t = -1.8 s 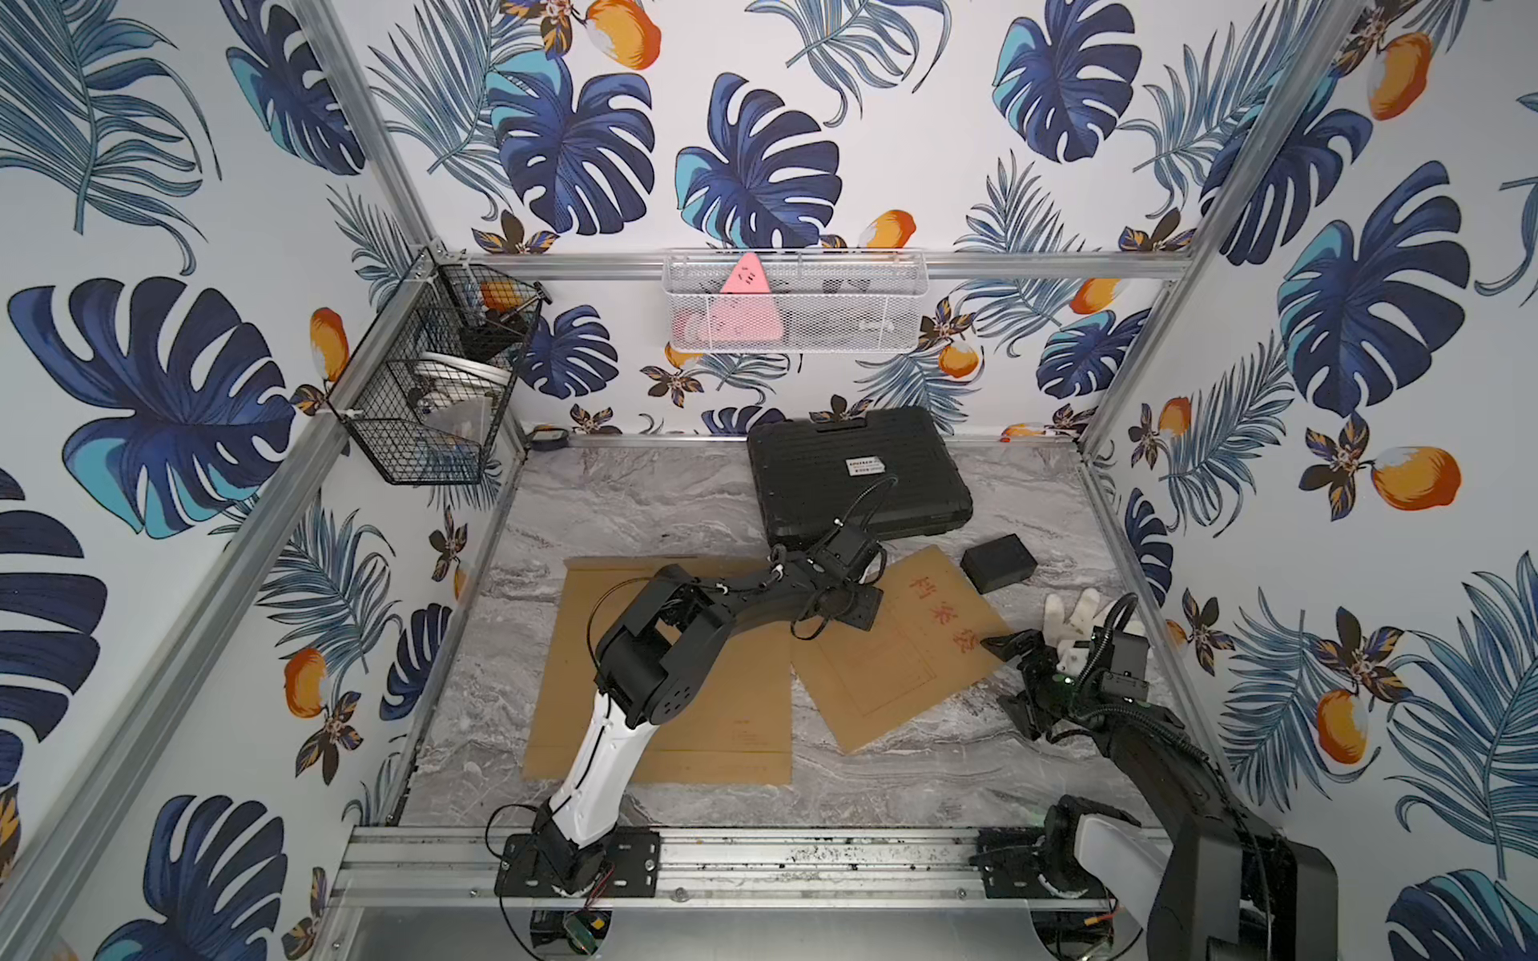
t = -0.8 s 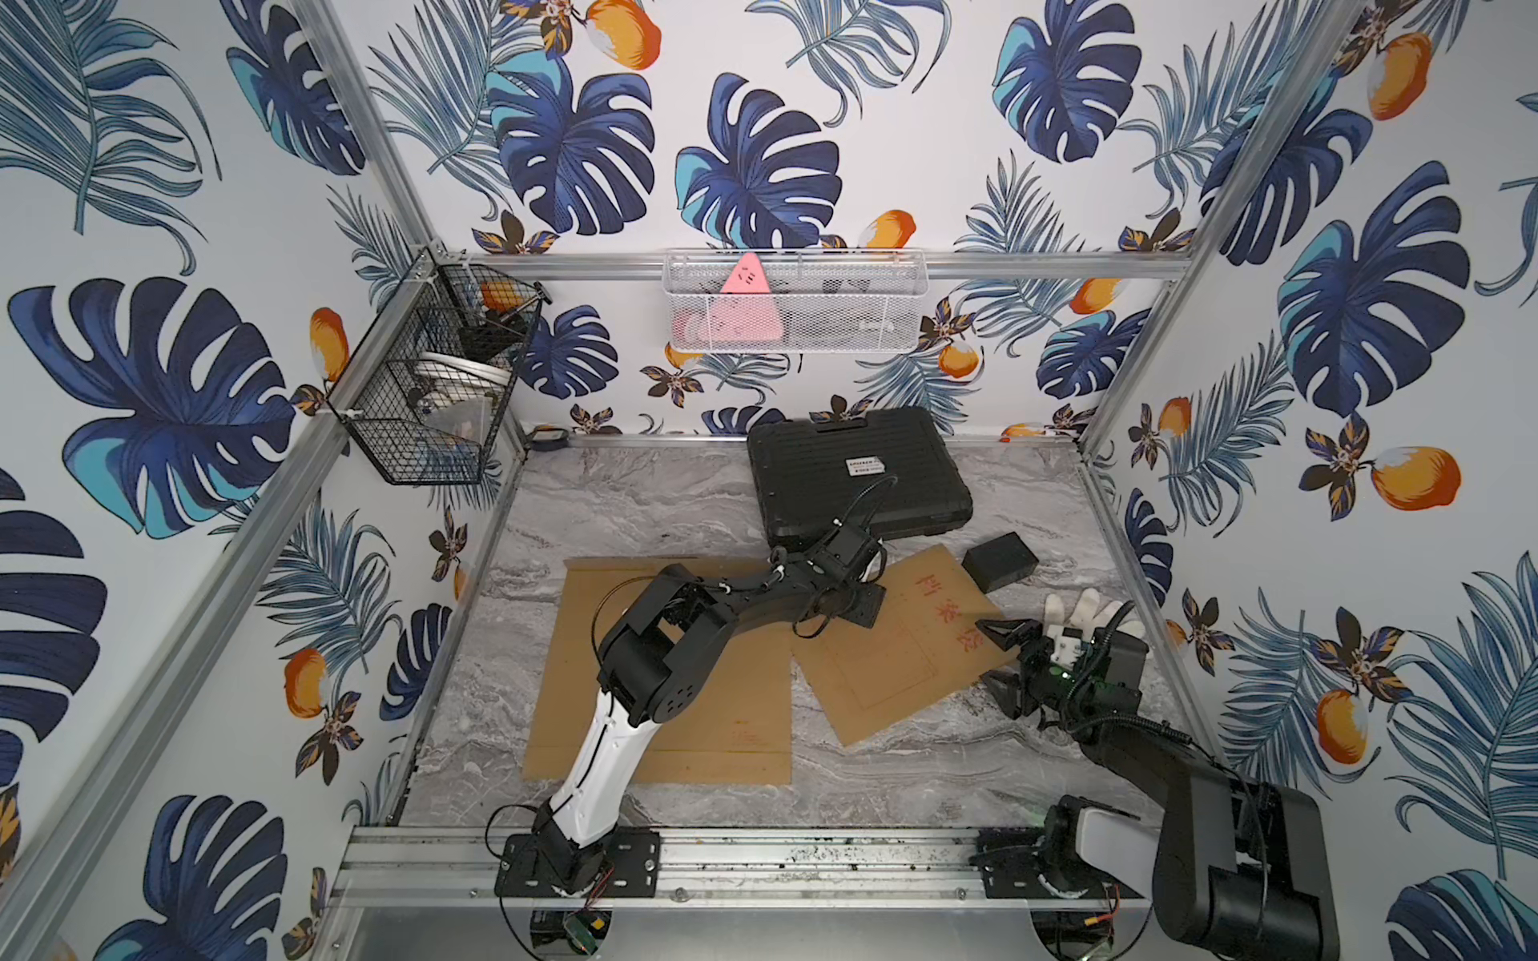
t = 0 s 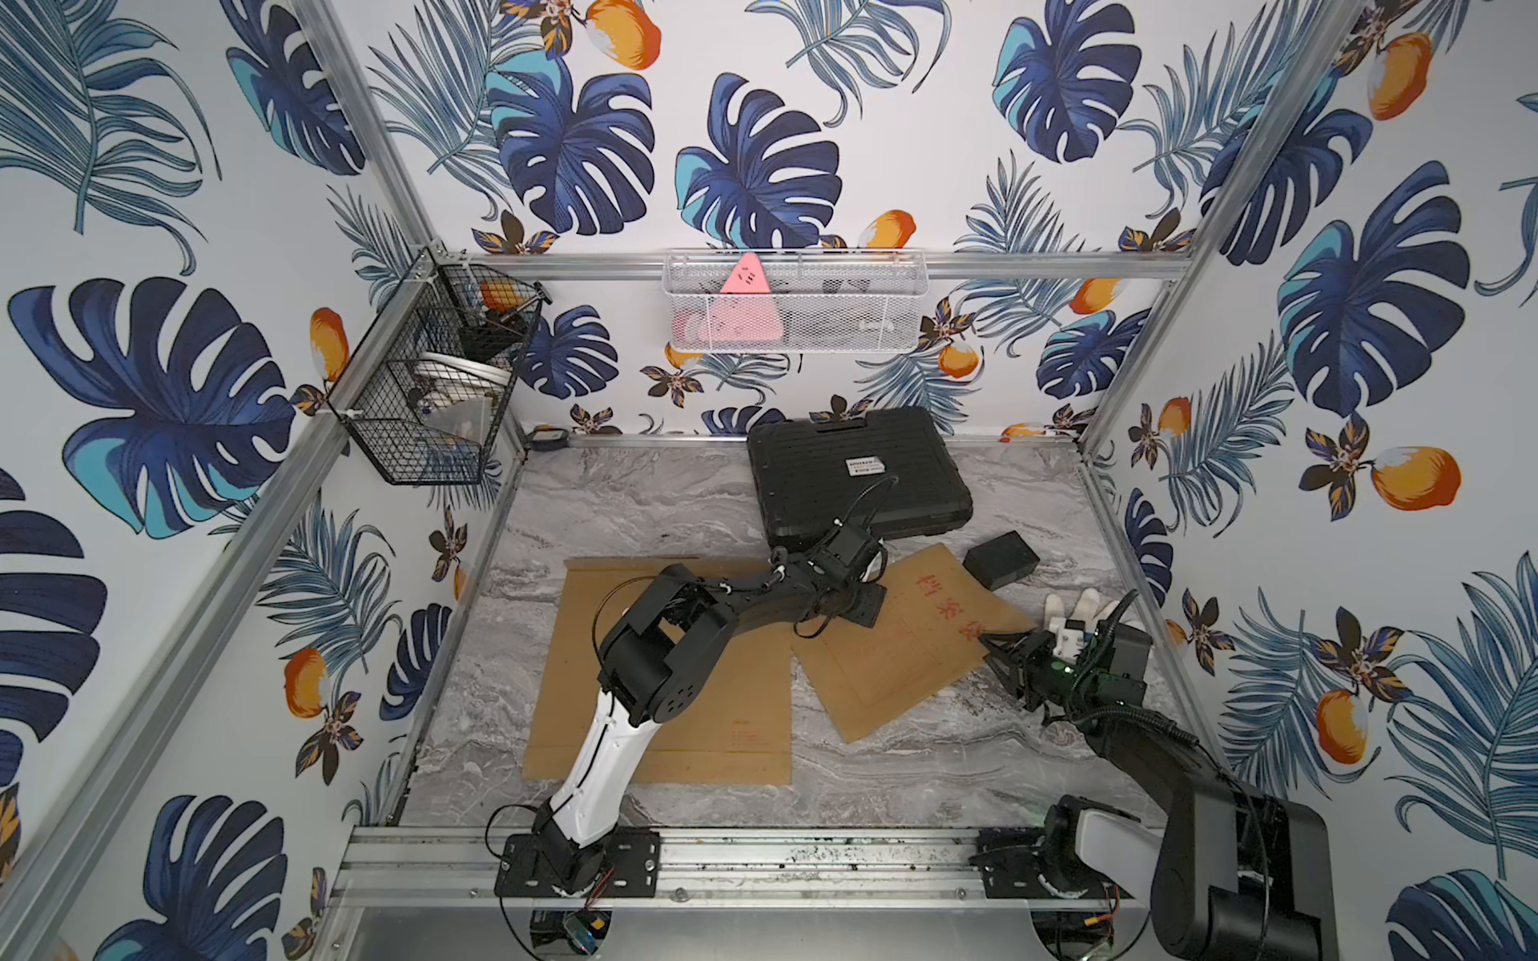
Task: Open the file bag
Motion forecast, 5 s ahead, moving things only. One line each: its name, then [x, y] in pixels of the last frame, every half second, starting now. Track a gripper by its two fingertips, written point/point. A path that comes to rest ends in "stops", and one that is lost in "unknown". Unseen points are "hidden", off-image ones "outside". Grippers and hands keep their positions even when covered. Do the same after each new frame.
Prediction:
brown string-tie file bag: [904, 639] [906, 641] [923, 615] [932, 605] [932, 608] [932, 610] [927, 595] [902, 554] [863, 510] [832, 460] [861, 417]
robot's left gripper: [848, 599]/[879, 611] [847, 601]/[878, 614] [859, 580]/[902, 602] [925, 645]/[966, 694] [937, 637]/[957, 669] [939, 642]/[944, 651] [936, 628]/[937, 631] [896, 554]/[898, 557] [858, 525]/[861, 527] [800, 477]/[803, 478] [790, 446]/[792, 447]
robot's right gripper: [980, 637]/[981, 651] [982, 644]/[982, 645] [996, 616]/[996, 617] [1007, 599]/[1007, 601] [1005, 600]/[1005, 601] [1005, 602]/[1005, 604] [1013, 578]/[1015, 598] [1036, 519]/[1045, 555] [1051, 482]/[1056, 520] [993, 434]/[997, 467] [964, 410]/[958, 418]

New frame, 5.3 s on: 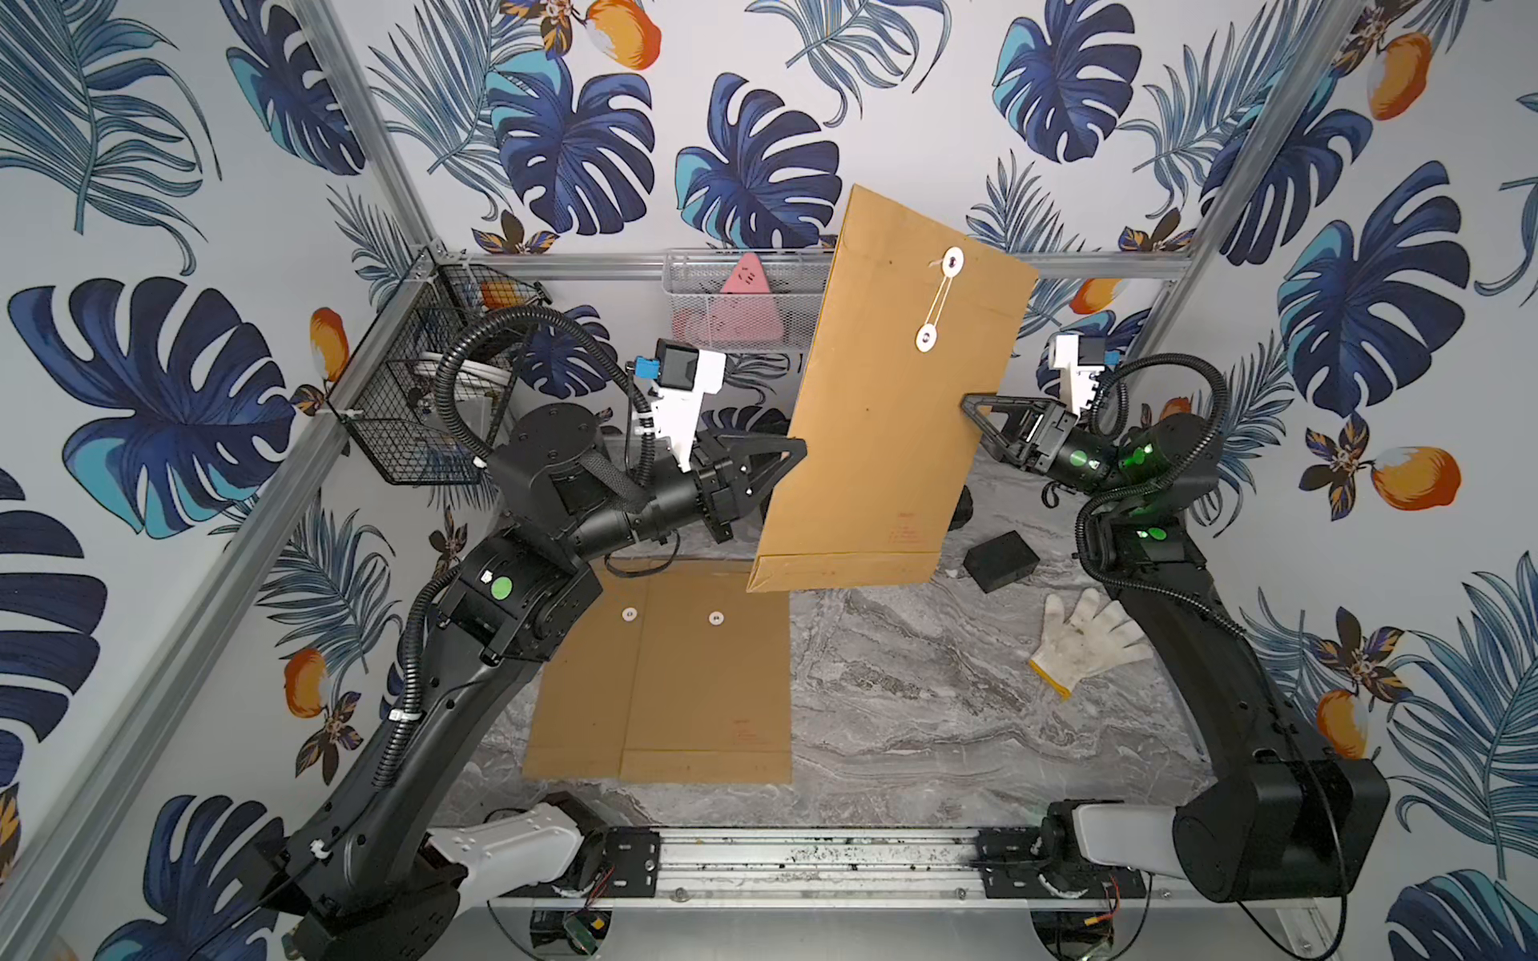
brown string-tie file bag: [887, 396] [904, 394] [899, 399] [904, 449] [908, 500] [895, 507] [865, 495] [835, 493] [835, 561] [819, 567] [816, 569]
robot's left gripper: [801, 445]/[803, 446] [802, 449]/[803, 451] [780, 445]/[782, 447] [739, 438]/[789, 451] [767, 428]/[802, 442] [795, 422]/[798, 429] [792, 423]/[792, 424] [808, 456]/[810, 458] [817, 494]/[819, 496] [813, 511]/[815, 513] [813, 511]/[815, 513]
robot's right gripper: [965, 400]/[956, 406] [989, 382]/[966, 379] [988, 390]/[985, 388] [999, 415]/[999, 415] [975, 468]/[975, 468] [976, 471]/[975, 470] [973, 468]/[973, 468] [982, 448]/[1004, 441] [891, 491]/[922, 456] [874, 493]/[889, 463] [860, 505]/[873, 470]

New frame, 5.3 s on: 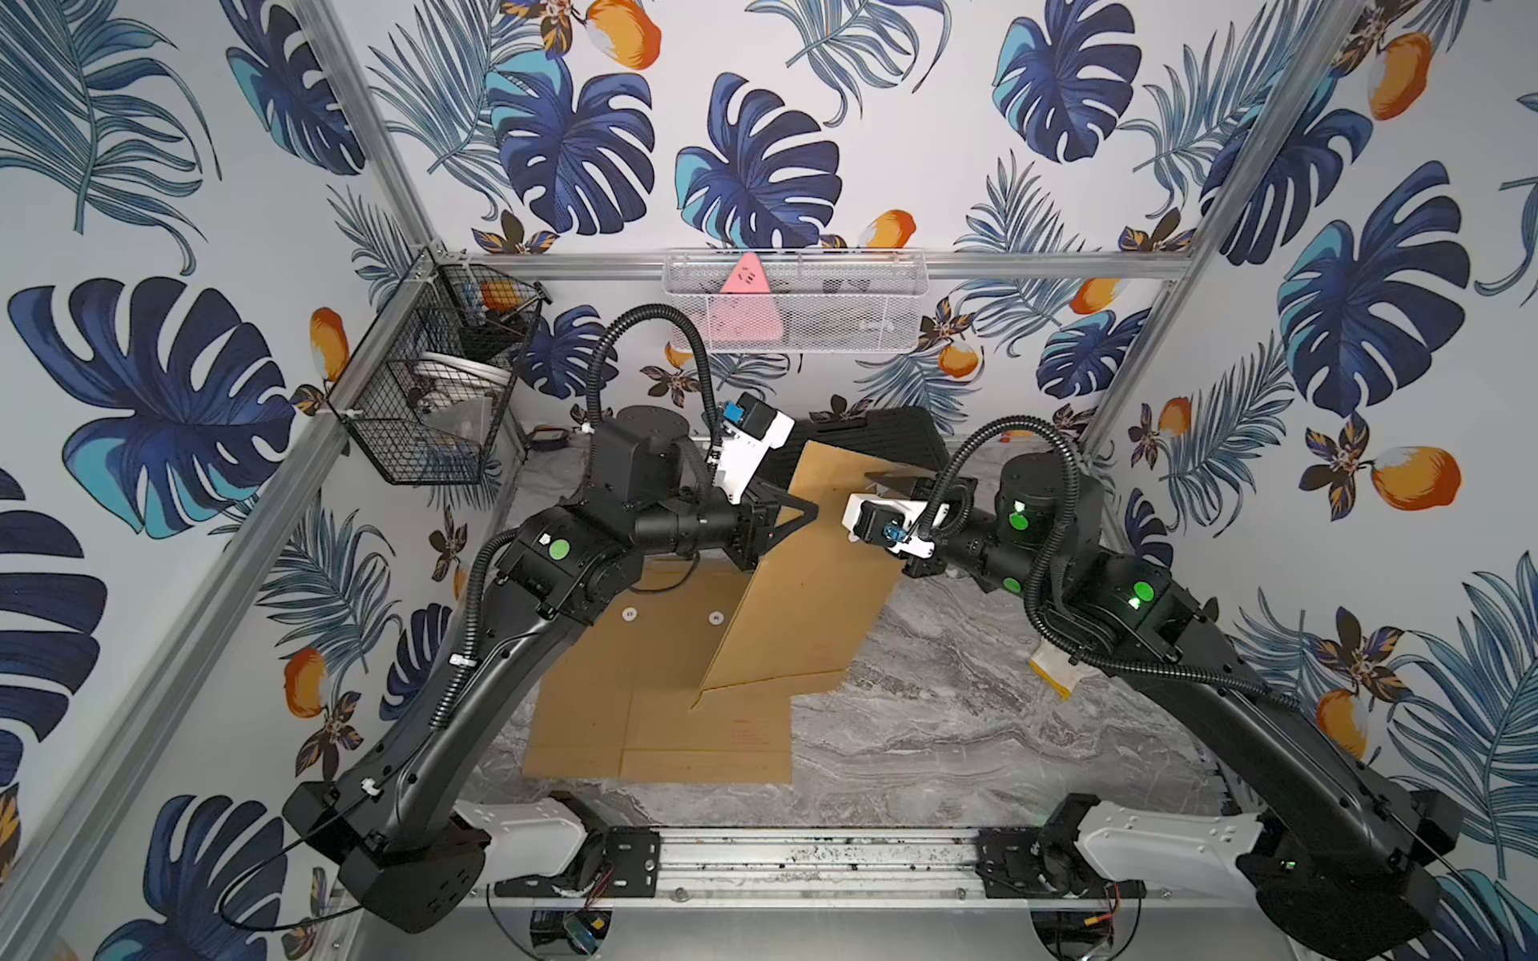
brown string-tie file bag: [815, 569] [817, 569] [817, 572] [813, 576] [808, 581] [804, 585] [800, 589] [807, 584] [817, 569] [822, 553] [777, 557]
robot's right gripper: [858, 506]/[868, 476] [862, 493]/[868, 476] [861, 487]/[863, 482] [865, 480]/[866, 478] [872, 476]/[873, 474] [882, 471]/[883, 469] [890, 476]/[891, 475] [898, 485]/[899, 484] [904, 489]/[905, 488] [924, 481]/[946, 465] [932, 477]/[961, 450]

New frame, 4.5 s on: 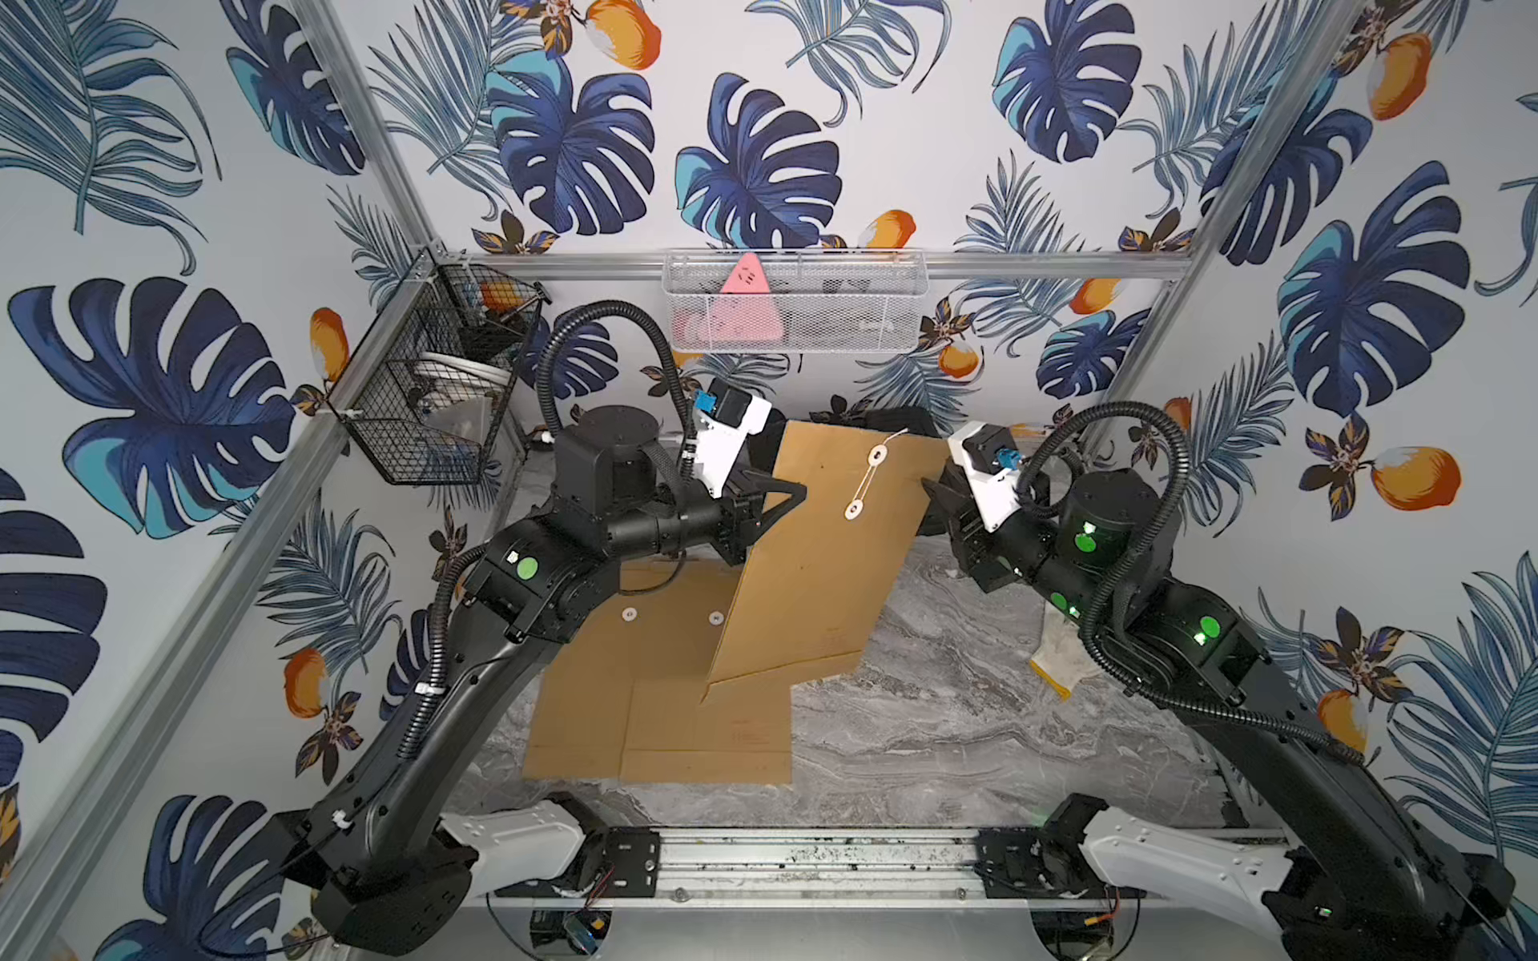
brown string-tie file bag: [822, 553] [777, 557] [768, 578] [764, 581] [765, 581] [770, 585] [786, 595] [798, 578] [810, 561] stops
robot's left gripper: [803, 491]/[805, 493] [796, 511]/[798, 513] [790, 529]/[792, 531] [789, 530]/[791, 533] [789, 530]/[791, 533] [790, 531]/[792, 533] [800, 540]/[802, 542] [816, 527]/[818, 528] [817, 497]/[819, 498] stops
robot's right gripper: [924, 481]/[946, 465] [932, 477]/[961, 450] [880, 513]/[900, 483] [875, 513]/[893, 491] [877, 511]/[886, 499] [880, 508]/[882, 506] [896, 509]/[897, 507] [904, 502]/[906, 500] [893, 500]/[895, 498] [863, 481]/[864, 480] [851, 470]/[852, 469]

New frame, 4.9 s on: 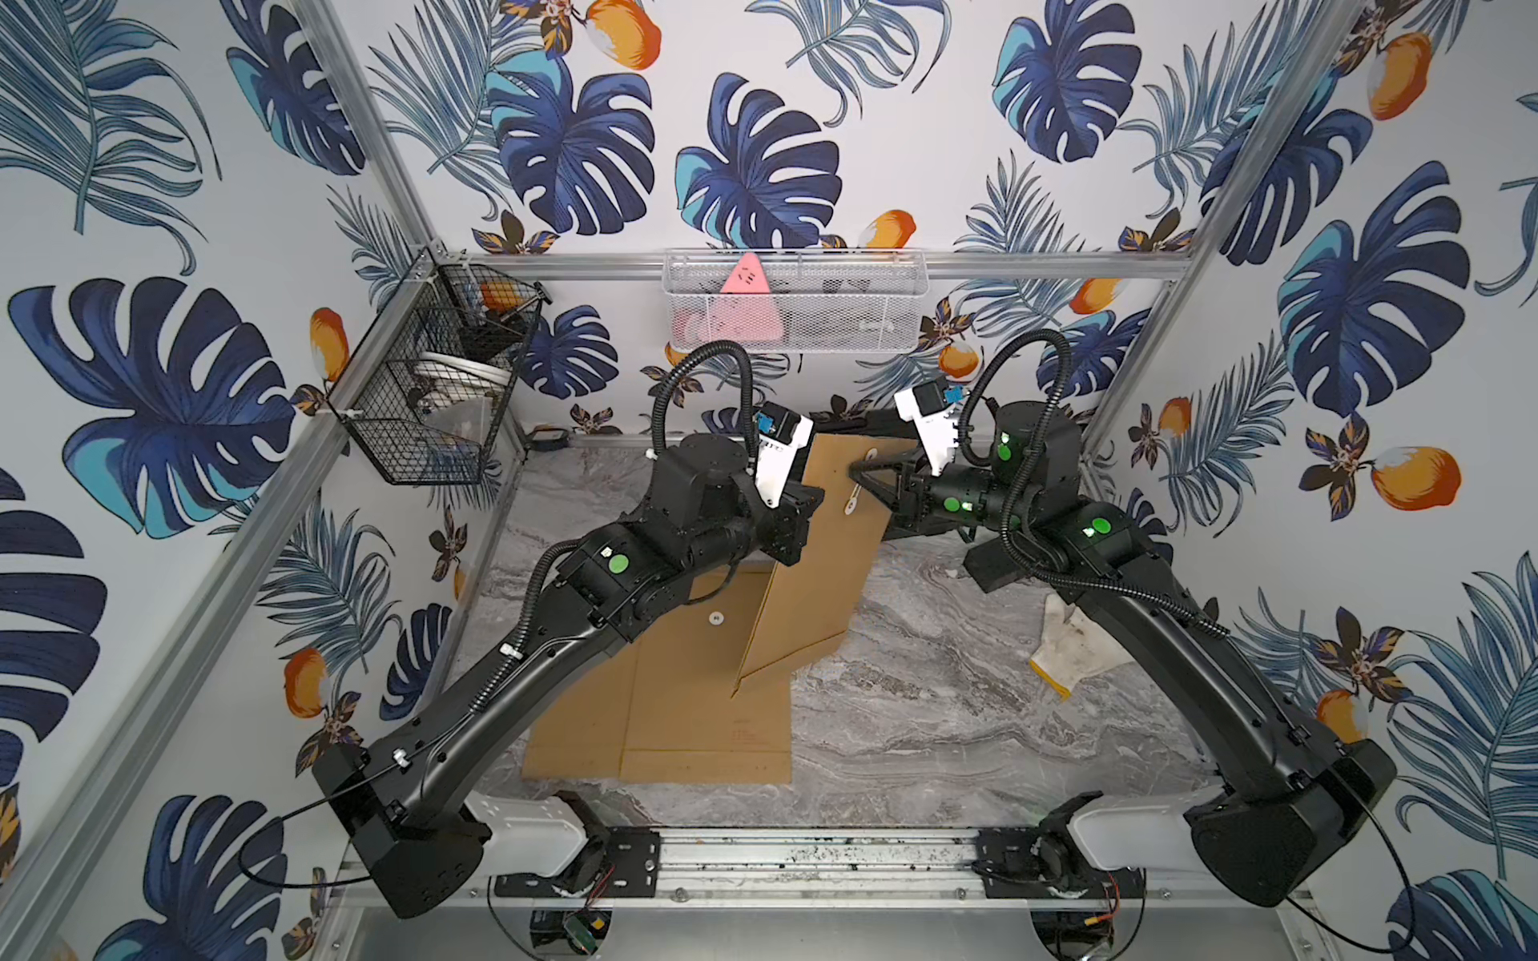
brown string-tie file bag: [812, 550] [810, 560] [810, 577] [811, 592] [817, 600] [822, 607] [831, 607] [842, 601] [850, 592] [853, 586] [855, 579]
robot's left gripper: [821, 493]/[823, 495] [821, 502]/[824, 503] [824, 522]/[827, 524] [827, 535]/[829, 537] [818, 547]/[820, 549] [816, 551]/[818, 553] [819, 547]/[821, 549] [822, 539]/[825, 540] [825, 531]/[827, 532] stops
robot's right gripper: [850, 471]/[851, 471] [860, 466]/[861, 466] [872, 472]/[873, 472] [880, 477]/[881, 476] [905, 472]/[906, 471] [918, 474]/[920, 473] [933, 475]/[935, 475] [937, 485]/[939, 484] [932, 503]/[934, 502] [921, 526]/[923, 525] [906, 539]/[908, 538]

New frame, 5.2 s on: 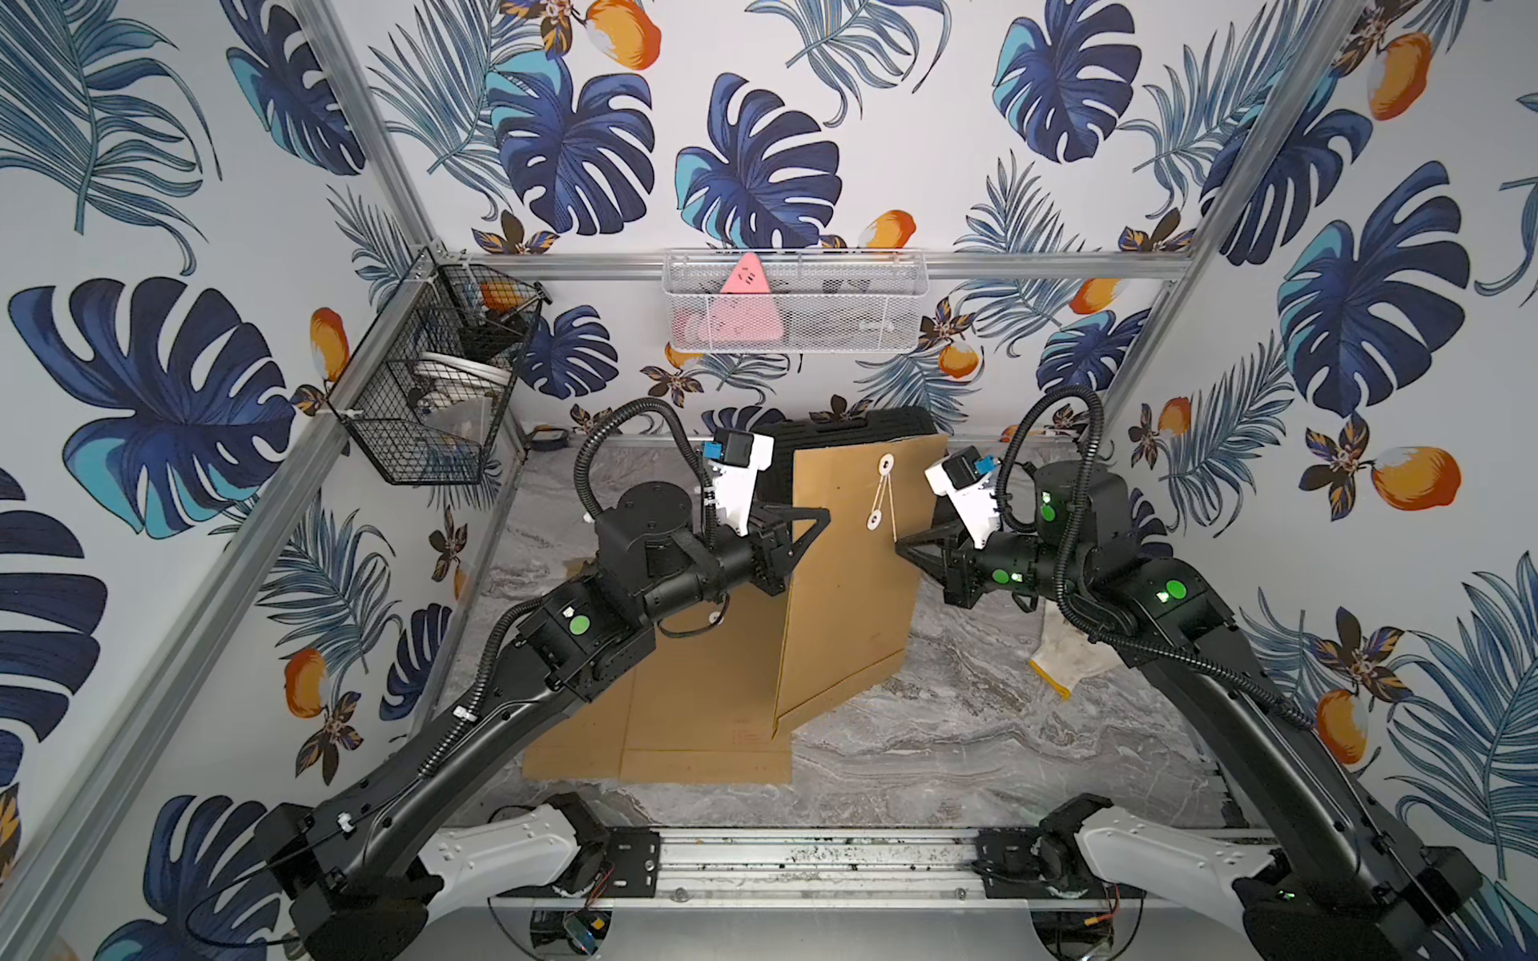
brown string-tie file bag: [856, 577] [848, 579] [832, 589] [827, 612] [819, 620] [821, 627] [821, 633] [828, 638] [841, 633] [847, 622] [848, 615]
robot's left gripper: [826, 515]/[829, 516] [822, 514]/[824, 515] [833, 526]/[836, 528] [837, 552]/[840, 554] [843, 566]/[846, 568] [845, 575]/[848, 577] [850, 582]/[852, 585] [844, 593]/[847, 596] [838, 582]/[840, 584] [834, 571]/[837, 573] [829, 564]/[831, 566]
robot's right gripper: [896, 547]/[897, 546] [877, 566]/[879, 564] [881, 560]/[882, 558] [904, 536]/[905, 535] [922, 526]/[923, 525] [941, 514]/[943, 513] [971, 499]/[973, 498] [988, 502]/[991, 502] [979, 514]/[981, 513] stops

